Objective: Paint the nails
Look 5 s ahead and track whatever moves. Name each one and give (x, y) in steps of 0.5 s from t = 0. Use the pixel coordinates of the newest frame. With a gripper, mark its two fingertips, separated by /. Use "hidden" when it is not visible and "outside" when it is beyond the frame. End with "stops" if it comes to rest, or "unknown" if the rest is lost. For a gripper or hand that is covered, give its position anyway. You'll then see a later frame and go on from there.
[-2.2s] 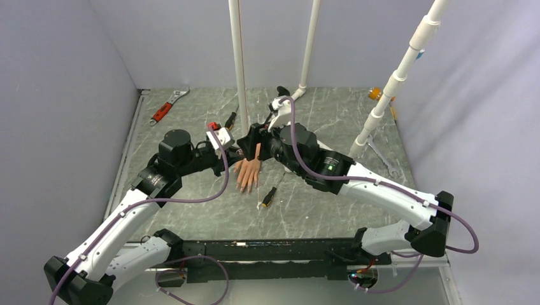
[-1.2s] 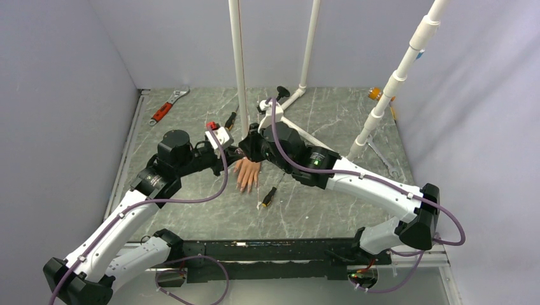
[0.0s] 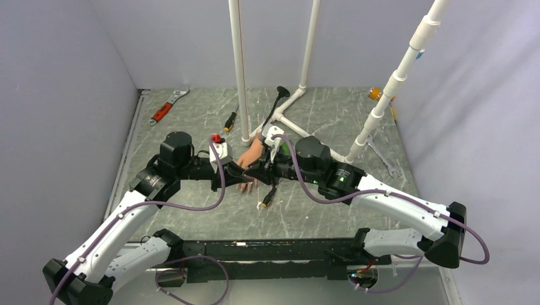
nail polish bottle: (245, 174) (247, 170) (246, 161) (242, 155) (240, 153) (240, 153) (240, 153) (240, 153) (242, 157) (245, 163) (247, 169)
white polish cap with brush: (250, 170) (253, 166) (251, 157) (247, 151) (245, 149) (245, 149) (245, 149) (245, 149) (247, 152) (250, 158) (254, 164)
robot's left gripper: (248, 176)/(248, 179) (249, 171)/(250, 174) (247, 163)/(248, 166) (243, 156)/(244, 158) (242, 154)/(243, 157) (241, 154)/(243, 157) (241, 154)/(243, 157) (241, 154)/(242, 156) (245, 161)/(246, 163) (249, 174)/(250, 177) (250, 172)/(250, 175)
robot's right gripper: (245, 171)/(247, 168) (238, 181)/(249, 160) (254, 149)/(270, 138) (242, 141)/(258, 137) (241, 146)/(253, 143) (241, 149)/(250, 147) (241, 147)/(249, 145) (243, 146)/(246, 145) (245, 154)/(248, 152) (248, 169)/(250, 166) (241, 182)/(255, 160)

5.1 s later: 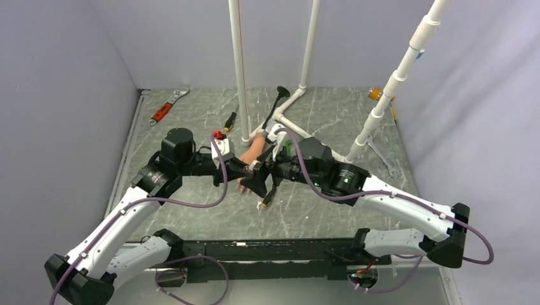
nail polish bottle: (248, 170) (244, 156) (240, 152) (239, 152) (239, 154) (239, 157) (239, 159) (241, 162) (242, 161) (241, 155) (239, 153)
white polish cap with brush: (255, 165) (250, 151) (244, 148) (243, 147) (243, 150) (244, 152) (245, 155) (247, 158) (248, 157) (246, 151) (243, 149)
robot's left gripper: (249, 170)/(250, 173) (244, 158)/(245, 161) (241, 153)/(242, 156) (240, 152)/(242, 155) (240, 152)/(241, 155) (240, 156)/(241, 158) (240, 163)/(241, 165) (243, 165)/(244, 167) (244, 164)/(244, 166) (243, 156)/(244, 159) (241, 154)/(242, 156)
robot's right gripper: (241, 180)/(257, 158) (249, 155)/(271, 142) (241, 145)/(255, 141) (239, 144)/(248, 141) (240, 144)/(243, 143) (238, 148)/(241, 146) (237, 156)/(239, 154) (235, 161)/(241, 153) (236, 159)/(255, 142) (238, 145)/(261, 135) (238, 142)/(255, 138)

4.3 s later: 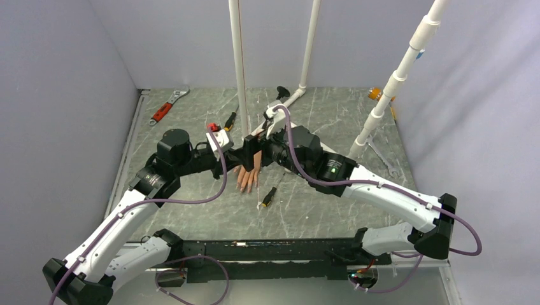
nail polish bottle: (241, 156) (240, 154) (239, 152) (240, 155) (241, 160) (245, 166) (246, 167) (246, 167) (247, 164) stops
white polish cap with brush: (246, 152) (244, 149) (243, 148) (245, 151) (246, 156) (250, 162) (251, 163) (252, 163) (255, 157) (258, 150) (263, 147)
robot's left gripper: (243, 157)/(244, 160) (241, 154)/(242, 156) (240, 153)/(242, 155) (240, 154)/(241, 156) (243, 161)/(244, 163) (247, 168)/(248, 170) (248, 168)/(249, 171) (248, 167)/(249, 170) (249, 164)/(250, 166) (247, 161)/(248, 163) (246, 160)/(247, 163)
robot's right gripper: (235, 150)/(258, 136) (240, 139)/(258, 135) (239, 145)/(249, 142) (241, 145)/(245, 144) (242, 154)/(246, 152) (246, 162)/(249, 159) (247, 162)/(250, 159) (248, 161)/(251, 159) (251, 156)/(254, 154) (258, 147)/(261, 146) (263, 143)/(266, 141)

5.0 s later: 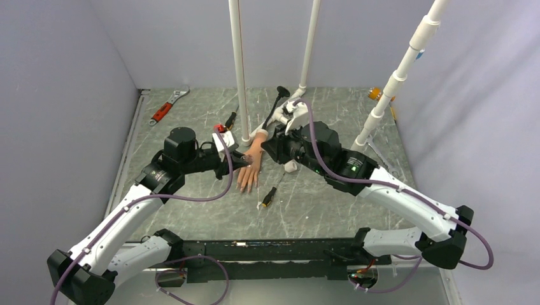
nail polish bottle: (248, 159) (234, 145) (225, 138) (223, 136) stops
white polish cap with brush: (264, 146) (271, 167) (270, 182) (264, 185) (260, 181) stops
robot's left gripper: (246, 160)/(247, 162) (232, 146)/(234, 148) (223, 139)/(225, 141) (221, 138)/(223, 140) stops
robot's right gripper: (263, 143)/(267, 141) (271, 157)/(274, 155) (267, 181)/(270, 178) (260, 182)/(262, 179) (260, 176)/(262, 174) (254, 176)/(257, 174) (256, 175)/(258, 173) (257, 178)/(260, 176) stops

